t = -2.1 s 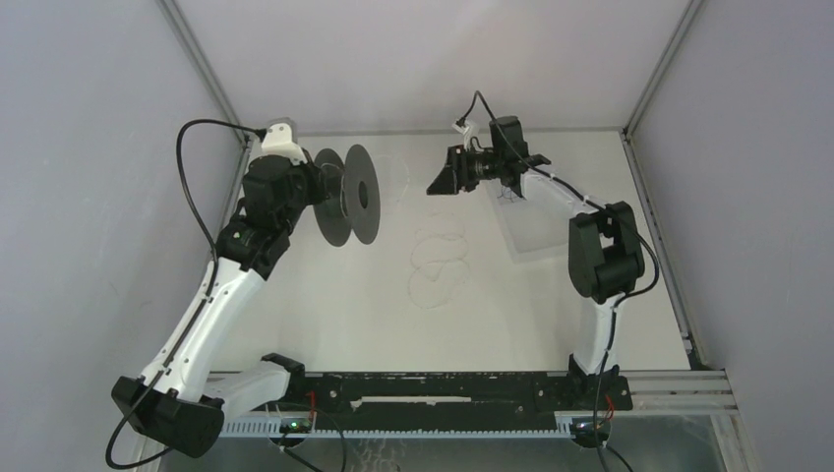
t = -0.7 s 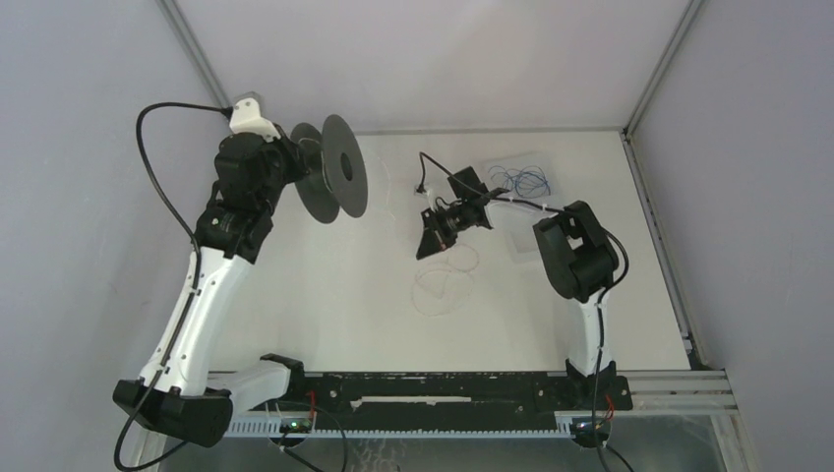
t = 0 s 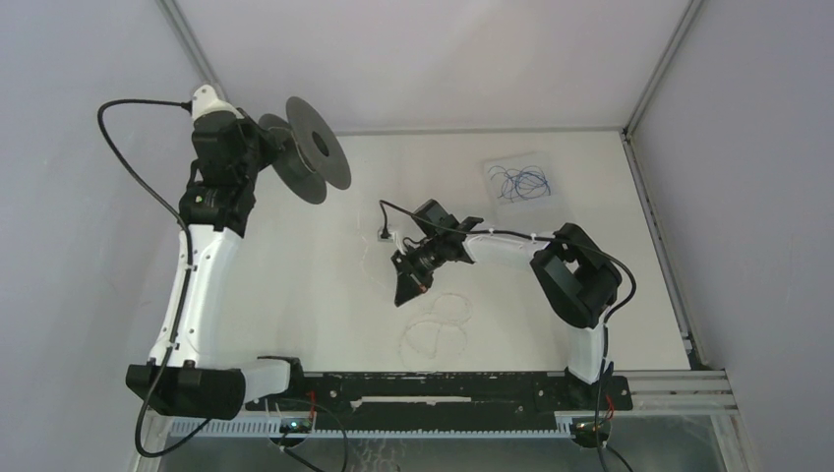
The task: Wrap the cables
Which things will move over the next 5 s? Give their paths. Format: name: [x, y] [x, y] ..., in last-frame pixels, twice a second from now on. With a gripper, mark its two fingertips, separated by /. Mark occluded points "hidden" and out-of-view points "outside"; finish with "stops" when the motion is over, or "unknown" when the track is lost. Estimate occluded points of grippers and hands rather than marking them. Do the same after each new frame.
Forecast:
dark grey spool: [305, 150] [298, 151] [328, 181] [355, 196] [362, 208] [370, 214] [380, 227] [377, 212] [361, 194] [346, 178] [356, 181]
thin pink cable: [414, 295] [404, 295] [420, 286] [435, 245] [440, 204] [444, 201] [448, 212] [457, 237] [452, 261] [447, 282] [443, 282]
robot's left gripper: [272, 134]/[272, 134] [270, 132]/[270, 132] [307, 155]/[307, 155] [342, 171]/[342, 171] [353, 182]/[353, 182] [362, 185]/[362, 185] [374, 200]/[374, 200] [366, 182]/[366, 182] [339, 152]/[339, 152] [320, 154]/[320, 154] [333, 157]/[333, 157]
robot's right gripper: [396, 303]/[396, 303] [385, 293]/[385, 293] [389, 227]/[389, 227] [410, 142]/[410, 142] [421, 113]/[421, 113] [435, 97]/[435, 97] [445, 119]/[445, 119] [450, 173]/[450, 173] [417, 225]/[417, 225] [377, 252]/[377, 252] [365, 213]/[365, 213]

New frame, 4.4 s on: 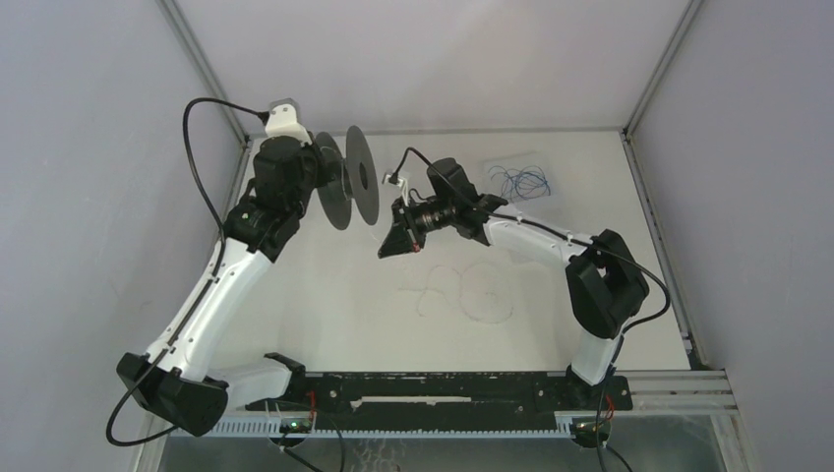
dark grey spool: [345, 177] [355, 181] [365, 184] [361, 190] [371, 199] [381, 206] [380, 215] [372, 210] [361, 200] [359, 197] [356, 191]
thin pink cable: [447, 282] [443, 282] [439, 282] [447, 263] [449, 246] [455, 233] [459, 229] [455, 224] [448, 218] [447, 215] [438, 214]
robot's left gripper: [321, 154]/[321, 154] [331, 157]/[331, 157] [345, 156]/[345, 156] [347, 163]/[347, 163] [359, 169]/[359, 169] [373, 174]/[373, 174] [371, 187]/[371, 187] [361, 183]/[361, 183] [343, 171]/[343, 171] stops
robot's right gripper: [380, 253]/[380, 253] [364, 217]/[364, 217] [373, 197]/[373, 197] [384, 181]/[384, 181] [400, 158]/[400, 158] [417, 153]/[417, 153] [426, 177]/[427, 177] [440, 178]/[446, 177] [450, 200]/[458, 192] [416, 218]/[425, 206] [418, 213]/[418, 212]

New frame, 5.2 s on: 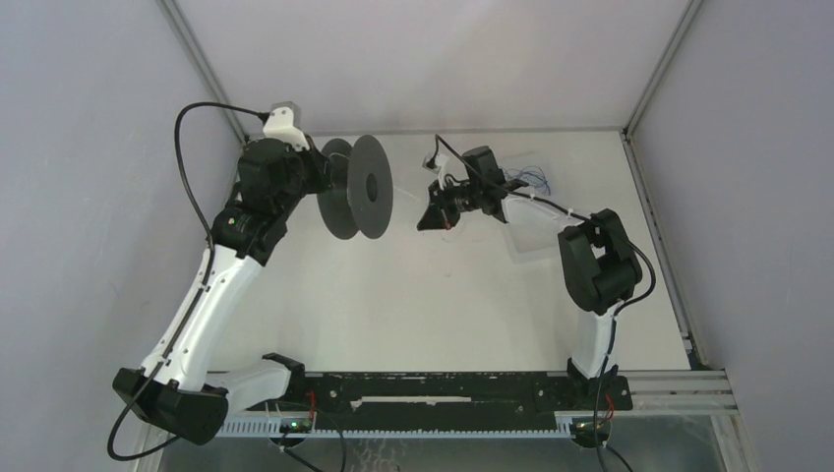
dark grey spool: [354, 186] [347, 184] [347, 185] [344, 181] [344, 184] [357, 193] [372, 202] [377, 214] [374, 220] [370, 211] [366, 206]
thin pink cable: [433, 214] [406, 240] [390, 261] [392, 272] [407, 257] [419, 221] [438, 204] [442, 202] [434, 214] [419, 220] [415, 215]
robot's left gripper: [330, 160]/[330, 160] [318, 159]/[318, 159] [319, 159]/[319, 159] [318, 159]/[318, 159] [322, 158]/[322, 158] [344, 166]/[344, 166] [364, 174]/[364, 174] [369, 185]/[369, 185] [364, 189]/[364, 189] [348, 175]/[348, 175] [345, 175]/[345, 175]
robot's right gripper: [417, 227]/[417, 227] [392, 262]/[392, 262] [373, 264]/[373, 264] [366, 247]/[366, 247] [372, 208]/[372, 208] [378, 166]/[378, 166] [397, 154]/[397, 154] [420, 175]/[420, 175] [427, 198]/[427, 198] [423, 218]/[424, 218] [422, 222]/[428, 218]

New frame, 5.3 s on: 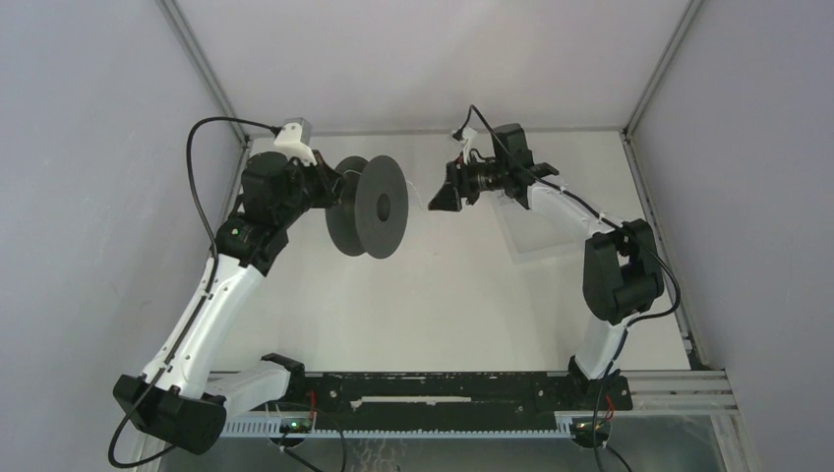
dark grey spool: [366, 206] [365, 202] [344, 188] [318, 171] [319, 171] [343, 179] [366, 185] [374, 186] [375, 186] [375, 186] [354, 175]
thin pink cable: [420, 209] [413, 218] [417, 218] [423, 215] [439, 231] [418, 228] [396, 250] [411, 261] [415, 263] [416, 262] [409, 270]
robot's left gripper: [345, 176]/[345, 176] [343, 173]/[343, 173] [328, 167]/[328, 167] [285, 151]/[285, 151] [287, 150]/[287, 150] [313, 154]/[313, 154] [337, 156]/[337, 156] [348, 156]/[348, 156] [347, 155]/[347, 155] [347, 155]/[347, 155] [318, 147]/[318, 147]
robot's right gripper: [428, 207]/[437, 198] [416, 222]/[425, 211] [442, 219]/[442, 219] [499, 249]/[499, 249] [513, 256]/[519, 251] [456, 220]/[466, 206] [414, 191]/[424, 186] [414, 205]/[420, 199] [422, 240]/[429, 232] [407, 233]/[413, 225] [421, 259]/[421, 259]

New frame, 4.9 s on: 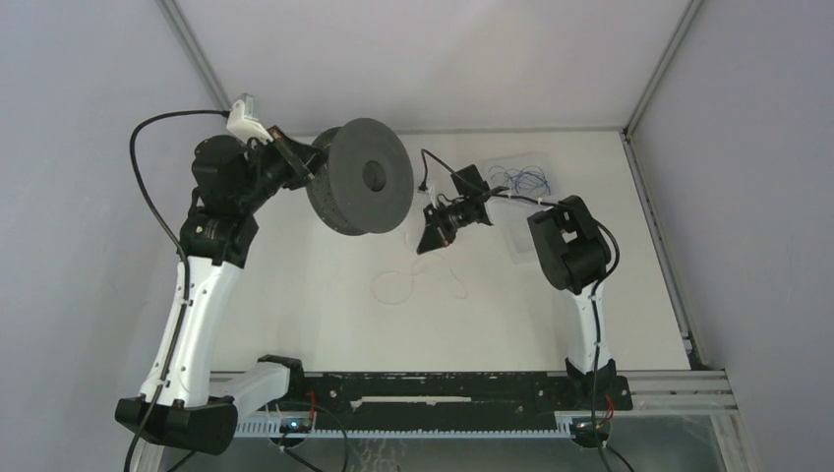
dark grey spool: [360, 177] [324, 166] [320, 176] [350, 199] [366, 215] [367, 215] [364, 209] [362, 203] [358, 195] [352, 187] [334, 179]
thin pink cable: [412, 270] [397, 268] [390, 251] [399, 200] [409, 183] [412, 196] [411, 214] [411, 233] [401, 249] [391, 260] [389, 262]
robot's left gripper: [329, 150]/[329, 150] [279, 139]/[279, 139] [298, 155]/[298, 155] [339, 170]/[339, 170] [360, 186]/[360, 186] [360, 192]/[360, 192] [354, 179]/[354, 179] [343, 168]/[343, 168] [335, 163]/[335, 163] [323, 162]/[323, 162] [307, 154]/[307, 154]
robot's right gripper: [417, 251]/[417, 251] [416, 279]/[416, 279] [399, 230]/[399, 230] [405, 143]/[405, 143] [424, 137]/[424, 137] [429, 178]/[429, 178] [420, 209]/[420, 209] [411, 221]/[411, 221] [403, 236]/[404, 235] [392, 249]/[393, 248] [398, 272]/[398, 272]

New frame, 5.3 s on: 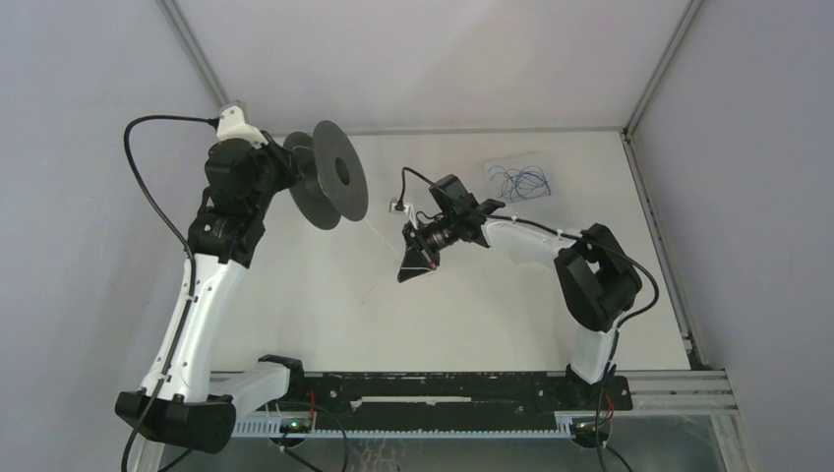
dark grey spool: [325, 175] [328, 180] [351, 187] [360, 193] [367, 197] [372, 202] [371, 212] [370, 216] [369, 214] [356, 203] [333, 183]
thin pink cable: [388, 263] [384, 278] [381, 247] [390, 230] [401, 219] [417, 208] [437, 203] [426, 222] [419, 243] [408, 259] [383, 261]
robot's left gripper: [294, 153]/[294, 153] [303, 156]/[303, 156] [331, 159]/[331, 159] [345, 167]/[345, 167] [355, 168]/[355, 168] [362, 172]/[362, 172] [361, 184]/[361, 184] [359, 182]/[359, 182] [354, 187]/[354, 187] [323, 168]/[323, 168] [299, 158]/[299, 158]
robot's right gripper: [398, 280]/[398, 280] [370, 259]/[370, 259] [365, 188]/[365, 188] [378, 178]/[378, 178] [394, 170]/[394, 170] [412, 162]/[412, 162] [431, 175]/[431, 175] [430, 196]/[430, 196] [421, 223]/[421, 223] [403, 256]/[403, 256] [386, 287]/[386, 287]

